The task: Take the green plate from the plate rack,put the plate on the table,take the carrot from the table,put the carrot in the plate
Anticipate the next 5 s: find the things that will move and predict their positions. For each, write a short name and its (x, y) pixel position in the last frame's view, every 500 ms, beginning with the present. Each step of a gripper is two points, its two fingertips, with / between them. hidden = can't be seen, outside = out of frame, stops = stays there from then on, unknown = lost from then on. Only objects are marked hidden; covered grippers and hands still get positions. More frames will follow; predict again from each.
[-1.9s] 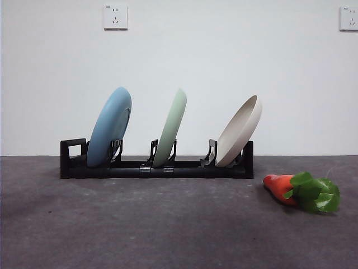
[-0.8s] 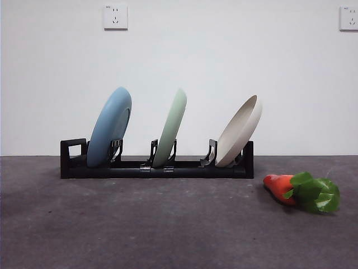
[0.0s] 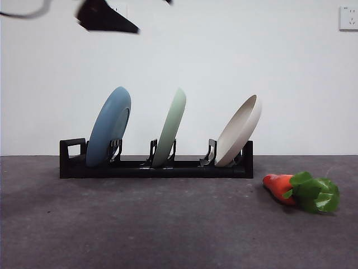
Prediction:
pale green plate: (169, 128) (169, 128) (170, 128) (170, 122) (175, 56) (149, 99) (145, 182) (146, 197) stops
left gripper: (139, 31)/(171, 3) (163, 106)/(198, 102) (170, 116)/(189, 116) (174, 107)/(184, 109) (178, 28)/(188, 30) (160, 89)/(166, 94) (145, 191)/(150, 204) (146, 208)/(161, 232) outside outside outside
right gripper: outside outside outside outside outside outside outside outside (274, 135)/(330, 150) (269, 168)/(315, 170) (272, 188)/(302, 182)

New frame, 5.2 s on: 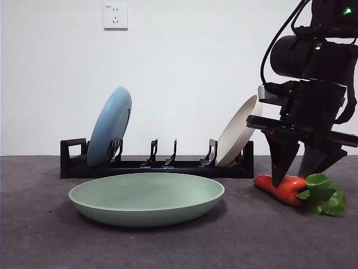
orange carrot with green leaves: (301, 194) (239, 129) (174, 156) (168, 187) (167, 193) stops
right gripper: (275, 188)/(299, 182) (218, 116)/(241, 115) (143, 128)/(179, 135) (128, 136)/(183, 152) (215, 25)/(274, 64) outside outside outside outside outside outside

